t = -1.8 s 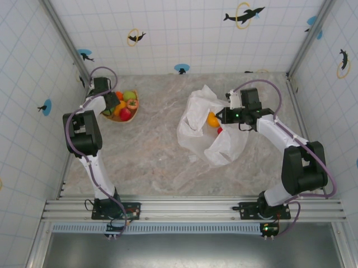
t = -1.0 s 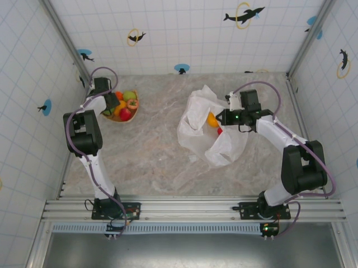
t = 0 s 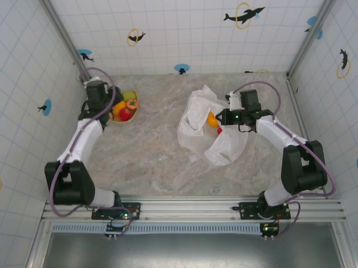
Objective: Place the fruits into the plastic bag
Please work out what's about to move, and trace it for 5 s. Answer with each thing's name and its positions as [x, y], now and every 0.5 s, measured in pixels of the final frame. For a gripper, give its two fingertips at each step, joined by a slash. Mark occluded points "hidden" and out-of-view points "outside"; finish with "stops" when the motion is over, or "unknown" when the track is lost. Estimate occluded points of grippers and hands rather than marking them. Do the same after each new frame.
round green fruit: [115, 96] [149, 110] [182, 124] [209, 135] [208, 132] [208, 130] stops
robot's left gripper: [108, 96]/[119, 89] [199, 122]/[209, 124] [204, 129]/[215, 131] [204, 132]/[215, 135] [200, 125]/[213, 127] [200, 123]/[214, 126] [193, 122]/[208, 128] [170, 112]/[185, 117] [127, 114]/[142, 108] [114, 116]/[127, 109] [117, 117]/[128, 111]

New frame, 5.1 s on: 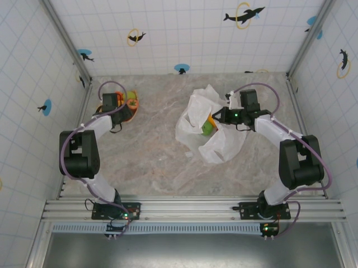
red apple: [125, 114] hidden hidden hidden [169, 118] [183, 126] [201, 136] [208, 138] [208, 136] stops
robot's left gripper: [117, 117]/[129, 111] [119, 118]/[129, 112] [120, 117]/[128, 113] [118, 114]/[125, 109] [146, 113]/[153, 111] [190, 136]/[197, 137] [202, 141]/[209, 142] [207, 136]/[215, 137] [203, 133]/[214, 135] [192, 137]/[204, 140] [183, 145]/[195, 146]

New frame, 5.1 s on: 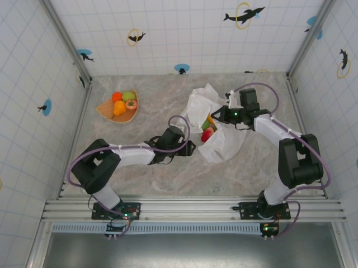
round green fruit: [206, 125] [206, 125] [206, 125] [206, 124] [207, 118] [207, 113] stops
red apple: [208, 135] [208, 135] [208, 134] [209, 134] [216, 135] [222, 136] hidden hidden hidden hidden hidden
white plastic bag: [213, 125] [213, 125] [213, 124] [214, 124] [213, 119] [212, 117] [207, 126] [205, 127] stops
robot's left gripper: [183, 146]/[195, 147] [186, 148]/[195, 147] [193, 141]/[196, 141] [197, 136]/[197, 136] [203, 117]/[203, 117] [190, 132]/[191, 132] [169, 132]/[180, 133] [145, 116]/[163, 115] [110, 103]/[127, 96] [102, 103]/[115, 94] [108, 99]/[120, 91]
robot's right gripper: [211, 115]/[211, 115] [211, 115]/[211, 115] [211, 115]/[211, 115] [215, 116]/[216, 116] [232, 95]/[232, 95] [225, 103]/[225, 103] [211, 111]/[211, 111] stops

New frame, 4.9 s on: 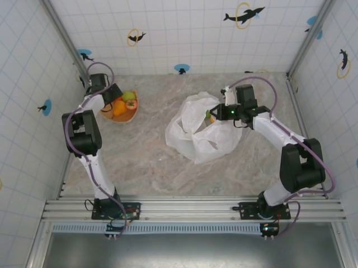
small orange tangerine: [117, 97] [117, 97] [117, 97] [123, 99] [128, 101] [133, 103] [187, 145] [200, 139] hidden [198, 144] [200, 143]
robot's left gripper: [107, 100]/[119, 91] [110, 99]/[121, 91] [112, 101]/[122, 93] [113, 100]/[120, 94] [103, 97]/[110, 91] [126, 103]/[133, 98] [182, 142]/[190, 141] [200, 139]/[207, 138] [203, 134]/[213, 134] [196, 130]/[210, 132] [182, 131]/[196, 134]

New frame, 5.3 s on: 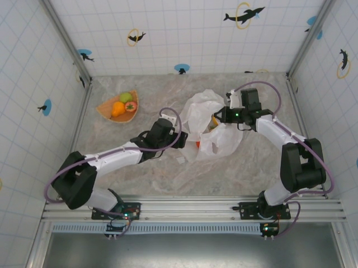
small orange tangerine: [201, 143] [201, 142] [209, 144] [227, 143] [228, 144] hidden hidden hidden hidden hidden hidden
white plastic bag: [210, 125] [211, 125] [215, 128] [218, 125] [212, 122] [204, 124] [200, 125] [200, 121] stops
robot's left gripper: [172, 132]/[187, 135] [173, 134]/[188, 138] [189, 135]/[189, 136] [201, 119]/[201, 119] [179, 112]/[179, 112] [164, 117]/[174, 115] [140, 112]/[154, 108] [110, 106]/[125, 97] [106, 108]/[120, 100] [110, 110]/[124, 103] [110, 111]/[123, 105]
robot's right gripper: [214, 115]/[214, 115] [214, 115]/[214, 115] [216, 115]/[217, 115] [231, 107]/[231, 107] [227, 110]/[228, 110] [214, 109]/[214, 109] [209, 110]/[209, 110] [211, 107]/[211, 107] [214, 106]/[214, 106] stops

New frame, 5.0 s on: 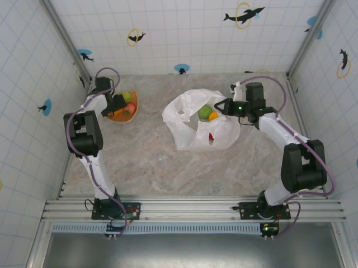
yellow-orange pear: [117, 109] [116, 108] [116, 108] [145, 98] [176, 114] [197, 118] [198, 115] [201, 117] [201, 121] stops
light green pear: [125, 97] [125, 97] [122, 99] hidden [116, 103] stops
robot's left gripper: [110, 111]/[123, 105] [110, 112]/[124, 105] [108, 110]/[120, 105] [110, 102]/[121, 95] [181, 120]/[190, 122] [188, 119]/[200, 120] [195, 114]/[207, 115] [193, 116]/[207, 118] [192, 115]/[207, 117] [183, 120]/[196, 122] [158, 106]/[172, 107]

